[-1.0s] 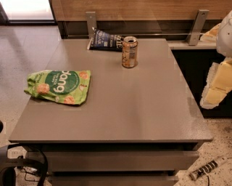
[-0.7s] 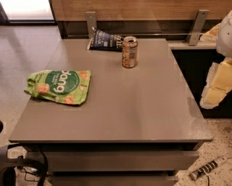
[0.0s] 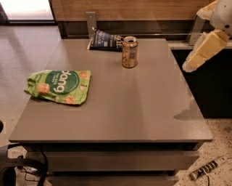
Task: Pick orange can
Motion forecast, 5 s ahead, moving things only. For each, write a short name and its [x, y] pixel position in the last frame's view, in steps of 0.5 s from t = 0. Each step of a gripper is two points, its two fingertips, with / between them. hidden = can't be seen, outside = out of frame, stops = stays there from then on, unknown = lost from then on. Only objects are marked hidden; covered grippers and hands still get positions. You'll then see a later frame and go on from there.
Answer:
robot gripper: [186, 69]/[198, 13] [170, 50]/[189, 7] [155, 39]/[176, 5] [151, 41]/[171, 10] [139, 45]/[159, 19] [128, 51]/[146, 29] [124, 56]/[142, 34] [121, 56]/[137, 39] [120, 51]/[130, 43] [119, 51]/[128, 43] [119, 51]/[128, 44]

